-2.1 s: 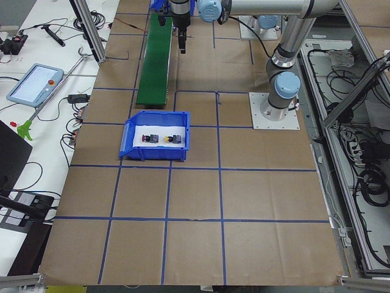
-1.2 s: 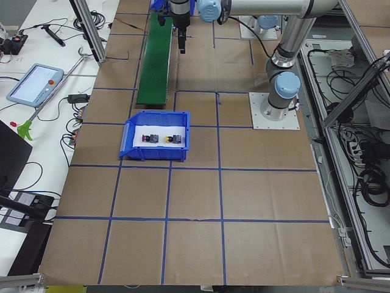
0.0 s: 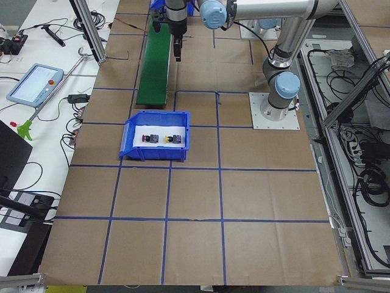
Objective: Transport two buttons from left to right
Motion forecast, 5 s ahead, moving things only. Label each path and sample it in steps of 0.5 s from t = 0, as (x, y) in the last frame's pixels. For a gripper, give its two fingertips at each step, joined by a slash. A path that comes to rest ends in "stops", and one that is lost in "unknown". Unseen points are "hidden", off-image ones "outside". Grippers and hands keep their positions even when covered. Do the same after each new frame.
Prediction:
robot's left gripper: (178, 71)/(180, 57) (185, 104)/(187, 87) (186, 121)/(187, 104) (179, 129)/(180, 112) (174, 136)/(176, 120) (172, 141)/(174, 126) (170, 142)/(172, 127) (170, 145)/(172, 130) (170, 145)/(172, 131) (172, 145)/(173, 134) (173, 143)/(173, 137)

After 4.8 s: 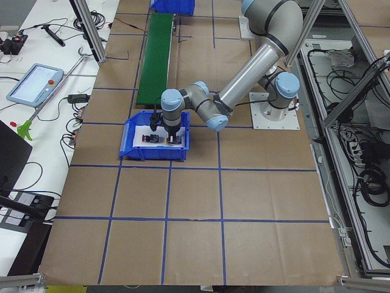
yellow push button: (174, 140) (171, 128) (168, 116) (163, 102) (154, 85) (151, 70) (153, 78) (153, 81) (153, 83) (154, 81) (154, 79)
robot's left gripper: (173, 143)/(173, 137) (172, 140)/(172, 134) (169, 125)/(170, 118) (161, 106)/(163, 100) (152, 79)/(153, 73) (151, 76)/(153, 70) (154, 84)/(155, 79) (154, 87)/(156, 82) (152, 87)/(154, 82) (150, 82)/(153, 71) (156, 65)/(159, 53)

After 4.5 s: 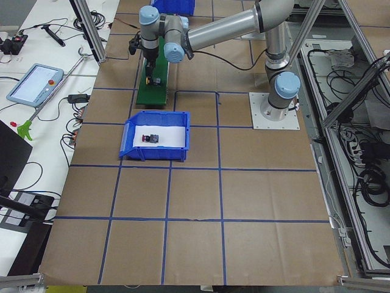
yellow push button: (154, 81) (154, 79) (154, 77) (154, 75) hidden hidden (155, 65) (156, 64) (156, 61) (156, 59) (157, 57)
robot's left gripper: (150, 81)/(153, 70) (157, 63)/(160, 51) (162, 63)/(165, 50) (159, 88)/(162, 74) (159, 110)/(161, 94) (152, 126)/(154, 110) (149, 135)/(151, 120) (148, 141)/(150, 126) (149, 145)/(150, 130) (148, 146)/(150, 131) (148, 144)/(149, 134)

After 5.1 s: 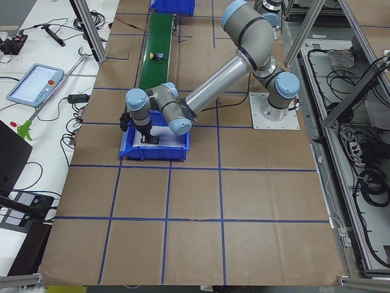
red push button: (151, 140) (153, 128) (155, 116) (157, 104) (155, 94) (153, 84) (152, 76) (152, 79) stops
robot's left gripper: (148, 143)/(149, 135) (148, 135)/(149, 130) (154, 118)/(155, 112) (153, 102)/(153, 96) (151, 79)/(152, 74) (152, 72)/(153, 68) (149, 80)/(149, 76) (148, 88)/(149, 83) (150, 89)/(150, 85) (148, 89)/(148, 78) (151, 77)/(152, 65)
robot's right gripper: outside outside outside outside (186, 2)/outside (174, 9)/(174, 1) (167, 17)/(168, 10) (165, 23)/(167, 17) (162, 27)/(164, 21) (160, 29)/(163, 23) (161, 31)/(164, 26)

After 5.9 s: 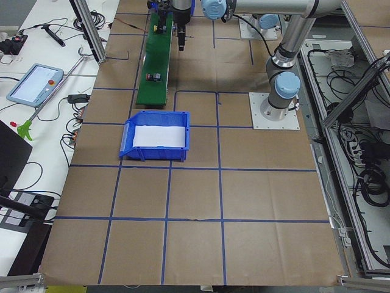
yellow push button: (160, 29) (160, 21) (159, 13) hidden hidden hidden hidden hidden hidden hidden hidden
red push button: (154, 77) (154, 74) (154, 71) (155, 68) (155, 65) (155, 63) (156, 60) (156, 57) (157, 55) (157, 52) (157, 50)
robot's left gripper: (181, 51)/(181, 38) (186, 50)/(187, 38) stops
robot's right gripper: (162, 33)/(165, 26) (165, 33)/(166, 30) (164, 23)/(164, 19) outside outside outside outside (185, 2)/outside (185, 5)/(185, 1) outside outside

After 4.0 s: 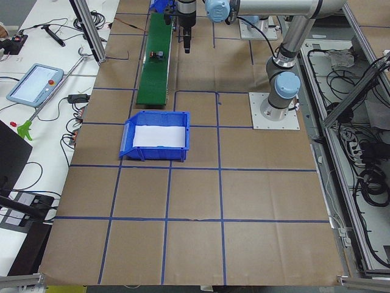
red push button: (157, 55) (157, 52) (157, 50) (157, 47) (158, 44) (158, 41) (158, 39) (159, 37) (159, 35) (159, 33) (160, 30)
robot's right gripper: (185, 4)/(185, 1) (183, 1)/outside outside outside outside outside (165, 12)/(166, 3) (162, 23)/(163, 15) (157, 28)/(160, 20) (158, 32)/(161, 25) (159, 35)/(162, 28)

